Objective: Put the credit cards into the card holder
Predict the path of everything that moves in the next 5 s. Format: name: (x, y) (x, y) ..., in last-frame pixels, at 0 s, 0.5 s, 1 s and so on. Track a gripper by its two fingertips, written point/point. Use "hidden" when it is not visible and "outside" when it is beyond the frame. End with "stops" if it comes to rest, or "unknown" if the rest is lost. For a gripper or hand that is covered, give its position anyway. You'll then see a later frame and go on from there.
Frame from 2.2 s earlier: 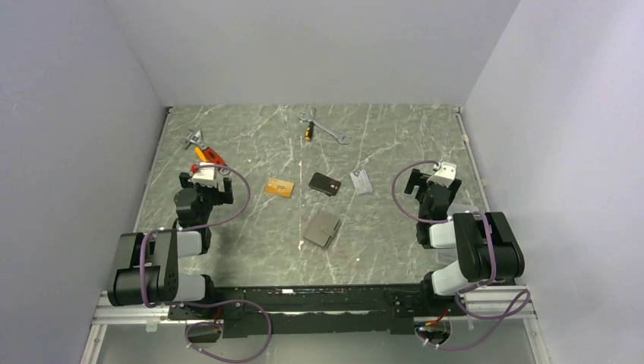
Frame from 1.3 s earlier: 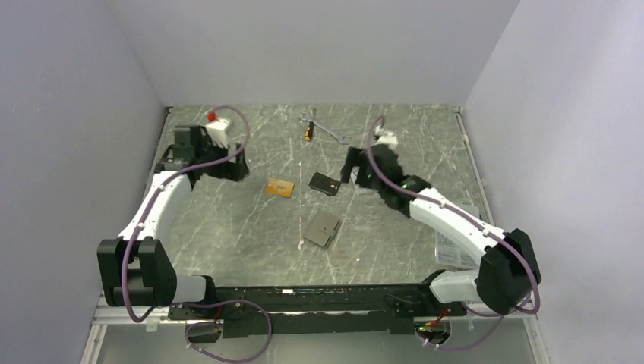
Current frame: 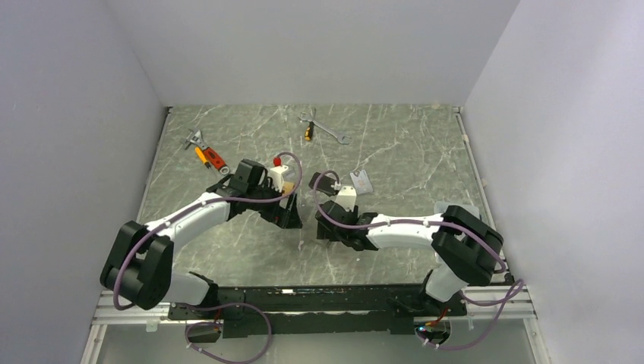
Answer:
grey card holder with blue lining: (322, 229) (325, 225) (329, 227) (332, 228) (332, 216) (322, 194) (306, 192) (299, 190) (296, 187) (295, 183) (299, 189)
robot's left gripper: (285, 215)/(301, 225) (297, 226)/(313, 234) (310, 216)/(326, 223) (320, 224)/(331, 228) (323, 231)/(323, 231) (313, 192)/(313, 192) (305, 194)/(305, 194) stops
robot's right gripper: (321, 228)/(340, 229) (335, 228)/(341, 230) (337, 232)/(341, 233) (339, 233)/(343, 234) (334, 229)/(347, 232) (333, 185)/(358, 185) (309, 194)/(332, 184) (305, 189)/(322, 183) (309, 189)/(316, 187) (309, 185)/(310, 185) (333, 186)/(334, 186)

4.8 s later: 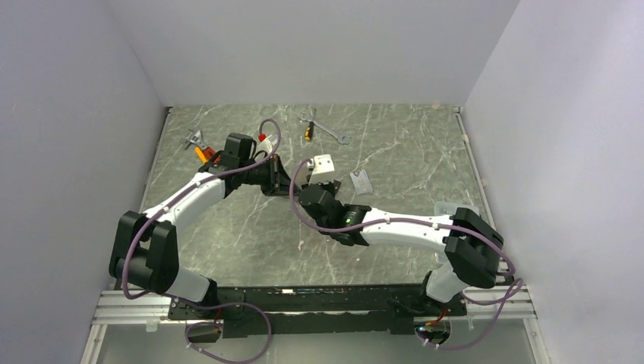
grey card holder with blue lining: (295, 183) (305, 196) (324, 241) (325, 243) (325, 243) (318, 241) (325, 218) hidden (316, 240) stops
robot's left gripper: (301, 193)/(301, 193) (299, 201)/(301, 200) (303, 231)/(308, 231) (302, 229)/(307, 230) (310, 233)/(313, 237) (306, 233)/(309, 237) (295, 203)/(309, 215) (249, 176)/(267, 182) (235, 181)/(254, 186) (233, 182)/(252, 189) (237, 179)/(255, 190)
robot's right gripper: (315, 184)/(315, 184) (341, 193)/(341, 193) (352, 224)/(352, 224) (343, 229)/(350, 230) (330, 240)/(339, 243) (323, 237)/(330, 240) (332, 215)/(332, 215) (336, 231)/(336, 231) (314, 240)/(319, 237) (297, 198)/(310, 195) (290, 158)/(307, 156)

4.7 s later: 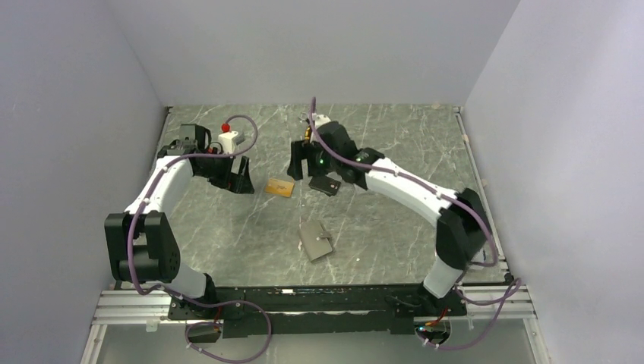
robot's left gripper: (234, 183)/(253, 190) (248, 175)/(264, 191) (254, 168)/(269, 187) (254, 166)/(267, 187) (253, 166)/(265, 189) (258, 167)/(267, 191) (260, 166)/(268, 191) (264, 167)/(271, 192) (267, 163)/(272, 188) (261, 165)/(274, 187) (256, 173)/(275, 186)
robot's right gripper: (289, 172)/(312, 167) (286, 170)/(299, 169) (283, 176)/(293, 175) (278, 181)/(286, 181) (277, 189)/(284, 189) (283, 182)/(290, 183) (282, 182)/(289, 183) (279, 183)/(286, 183) (279, 183)/(286, 184) (278, 184)/(286, 184) (284, 188)/(294, 187)

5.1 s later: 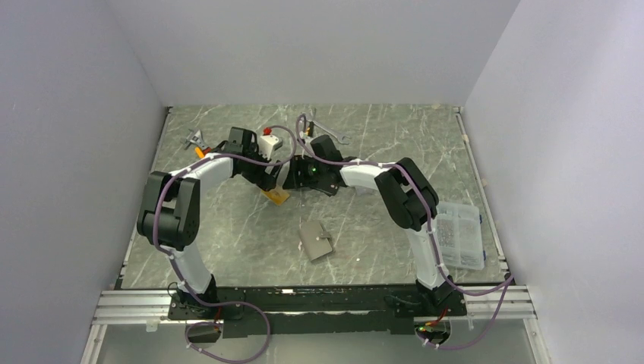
orange credit card: (276, 194) (275, 194) (275, 193) (276, 191) (278, 190) (280, 189) (285, 193) (292, 201) (298, 208) (308, 223) (322, 229)
robot's left gripper: (257, 172)/(275, 186) (261, 181)/(276, 194) (269, 183)/(271, 185) (261, 182)/(262, 183) (268, 181)/(268, 181) (272, 180)/(272, 180) (273, 178)/(273, 178) (273, 177)/(273, 177) (265, 196)/(269, 204) (274, 220)/(279, 235) (276, 216)/(281, 231)
robot's right gripper: (284, 188)/(294, 187) (282, 193)/(293, 191) (283, 198)/(294, 197) (285, 195)/(297, 194) (289, 187)/(300, 185) (283, 174)/(288, 170) (282, 181)/(283, 180) (283, 187)/(283, 187) (300, 195)/(300, 195) (313, 219)/(313, 219) (322, 223)/(322, 222)

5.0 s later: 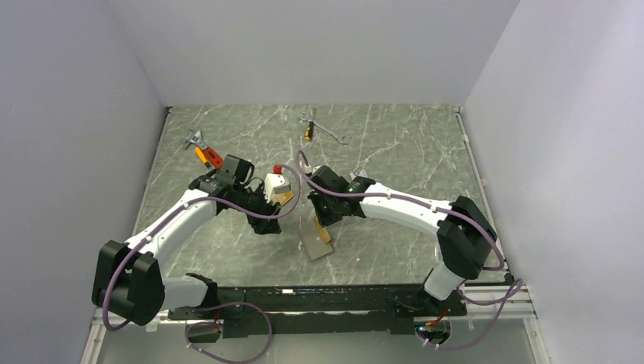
orange credit card: (321, 229) (345, 230) (349, 234) (352, 238) (332, 233) (331, 236) (336, 239) (336, 239) hidden (336, 238) (336, 236)
robot's left gripper: (276, 216)/(281, 231) (275, 216)/(280, 230) (274, 215)/(280, 229) (275, 212)/(280, 227) (276, 214)/(281, 228) (275, 214)/(280, 228) (292, 219)/(295, 235) (318, 232)/(317, 250) (333, 234)/(332, 250) (322, 231)/(322, 245) (299, 223)/(301, 235)
robot's right gripper: (321, 222)/(322, 222) (344, 222)/(344, 222) (348, 231)/(348, 231) (350, 235)/(350, 235) (328, 222)/(328, 222) (326, 231)/(326, 230) (336, 236)/(336, 236) stops

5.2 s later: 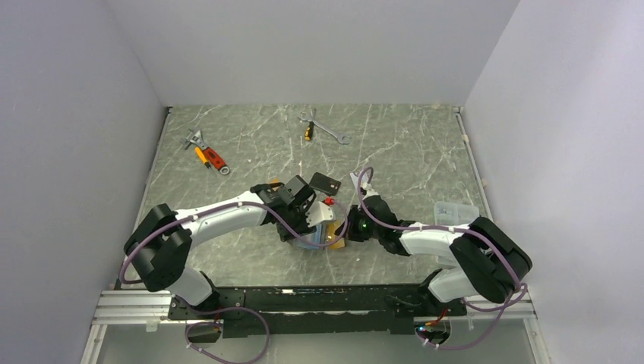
grey card holder with blue lining: (309, 235) (308, 235) (308, 235) (310, 238) (312, 239) hidden (316, 223) (321, 219) (325, 217) stops
orange credit card: (336, 235) (337, 241) (339, 248) (339, 249) (339, 249) (339, 249) (339, 249) (339, 249) (344, 249) (341, 239) (334, 227)
robot's left gripper: (292, 226)/(294, 238) (279, 225)/(282, 235) (298, 216)/(300, 227) (320, 232)/(320, 243) (316, 238)/(315, 250) (307, 230)/(307, 240) (296, 214)/(299, 222) (299, 204)/(302, 211) (302, 204)/(305, 208) stops
robot's right gripper: (338, 233)/(338, 233) (339, 244)/(339, 244) (342, 246)/(342, 246) (342, 246)/(342, 246) (342, 246)/(342, 246) (342, 246)/(342, 246) (342, 246)/(342, 246) (343, 247)/(343, 247) (346, 246)/(346, 246) (342, 236)/(343, 236) (337, 224)/(337, 224)

